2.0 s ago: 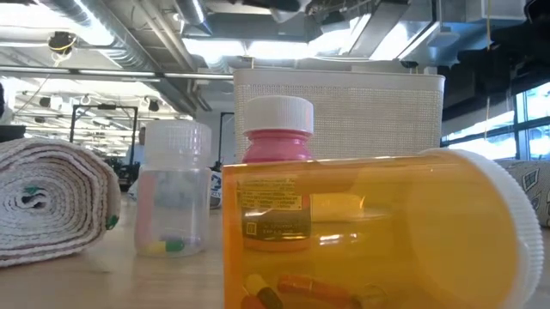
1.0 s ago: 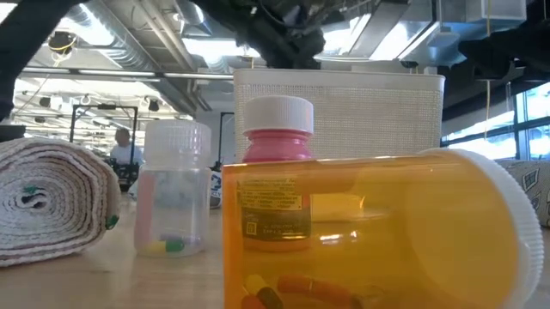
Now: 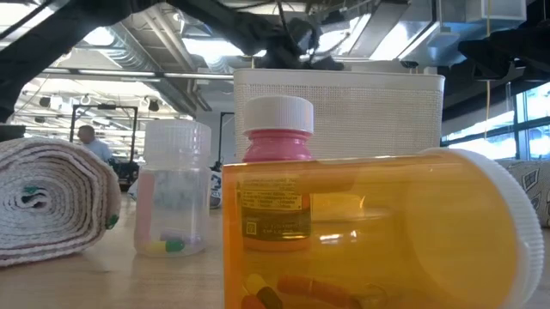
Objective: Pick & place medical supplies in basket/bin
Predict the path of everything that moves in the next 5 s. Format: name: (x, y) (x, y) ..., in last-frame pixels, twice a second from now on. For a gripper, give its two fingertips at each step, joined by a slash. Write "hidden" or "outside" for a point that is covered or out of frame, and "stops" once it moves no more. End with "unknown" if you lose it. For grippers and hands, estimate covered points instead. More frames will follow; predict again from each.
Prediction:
robot's left gripper: (345, 120)/(348, 119) (346, 158)/(349, 157) (345, 170)/(351, 168) (355, 135)/(362, 131) (351, 14)/(354, 7) (299, 24)/(301, 17) (239, 60)/(241, 53) (236, 63)/(239, 58) (233, 66)/(237, 63) stops
robot's right gripper: (498, 20)/(465, 33) (498, 20)/(465, 33) (498, 20)/(465, 33) (499, 9)/(466, 25) outside/(468, 25) outside outside outside outside outside outside

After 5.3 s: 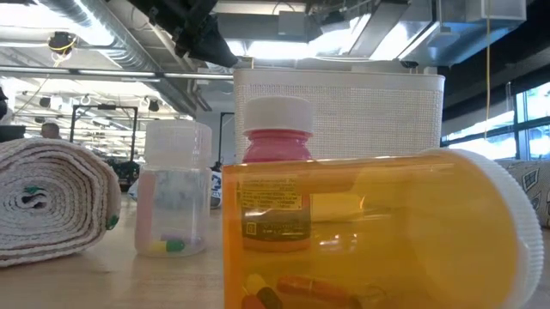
orange pill bottle: hidden hidden hidden hidden hidden hidden hidden hidden hidden (465, 27) (381, 23)

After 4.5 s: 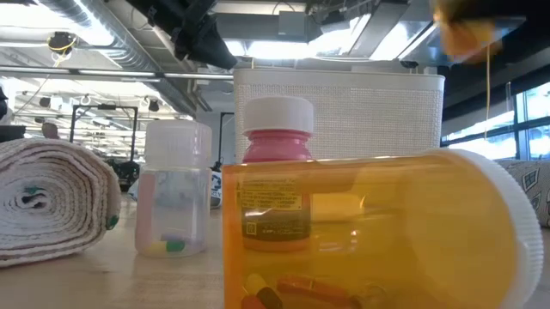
orange pill bottle: (465, 27) (381, 23) (330, 21) hidden hidden hidden hidden hidden hidden hidden hidden
robot's left gripper: (232, 68)/(235, 65) (227, 74)/(230, 71) (217, 85)/(219, 83) (215, 87)/(217, 85) (215, 87)/(217, 85) (215, 87)/(217, 86) (212, 89)/(213, 89) (212, 89)/(213, 89) (210, 91)/(211, 90) (207, 91)/(208, 92) (200, 99)/(203, 100)
robot's right gripper: outside outside (305, 35)/(311, 26) (279, 14)/(282, 19) (288, 62)/(293, 65) (284, 115)/(291, 116) (280, 144)/(289, 144) (278, 156)/(291, 157) (275, 143)/(290, 146) (273, 109)/(288, 113) (283, 73)/(298, 73)

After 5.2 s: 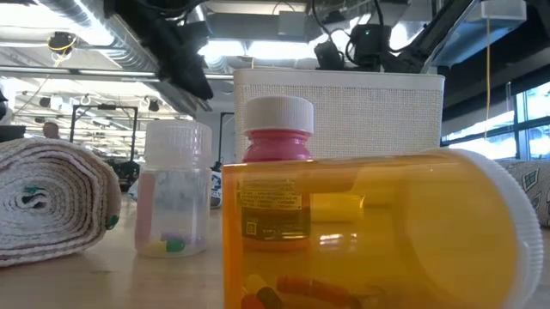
white tape roll: (335, 208) (335, 208) (335, 208) (335, 208) (335, 208) (335, 208) (345, 188) (345, 70) (348, 3) hidden hidden
robot's left gripper: (207, 100)/(212, 98) (215, 93)/(217, 93) (221, 73)/(219, 69) (194, 45)/(182, 34) (183, 52)/(169, 41) (185, 78)/(171, 71) stops
robot's right gripper: (281, 80)/(296, 81) (281, 58)/(296, 60) outside outside/(338, 9) (338, 72)/(317, 90) (332, 173)/(310, 171) (318, 189)/(309, 186) (318, 13)/(316, 18) (351, 30)/(354, 32) (354, 116)/(358, 116) (355, 164)/(358, 162)

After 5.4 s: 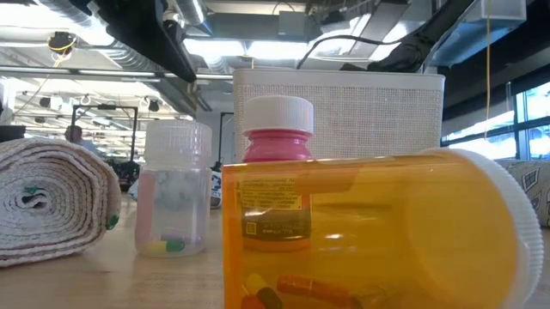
robot's left gripper: (192, 80)/(184, 75) (168, 105)/(168, 99) (120, 125)/(124, 121) (116, 126)/(117, 122) (108, 129)/(116, 122) (85, 130)/(104, 121) (14, 125)/(57, 127) outside/(2, 178) outside stops
robot's right gripper: (356, 179)/(362, 175) (347, 149)/(361, 144) (348, 112)/(362, 110) (335, 59)/(345, 67) (354, 18)/(351, 40) (367, 20)/(362, 39) stops

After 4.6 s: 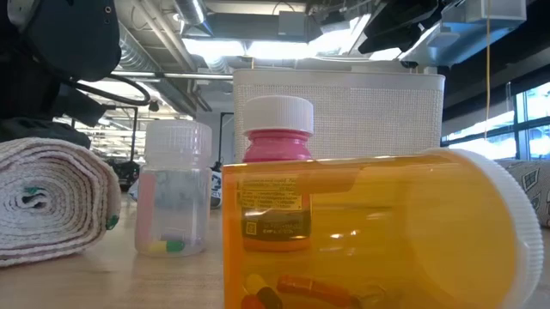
white gauze roll: hidden hidden hidden (53, 136) (235, 7) hidden hidden hidden hidden hidden hidden
robot's left gripper: outside outside/(1, 202) outside/(0, 201) (61, 148)/(63, 152) outside (326, 6)/outside (356, 102)/(363, 95) (352, 136)/(360, 130) (346, 140)/(356, 134) (344, 144)/(357, 136) (343, 145)/(359, 135)
robot's right gripper: (367, 20)/(362, 40) (367, 21)/(362, 40) (367, 21)/(362, 40) (367, 21)/(362, 40) (382, 40)/(377, 57) (420, 70)/(416, 86) (429, 56)/(421, 77) (445, 94)/(435, 110) stops

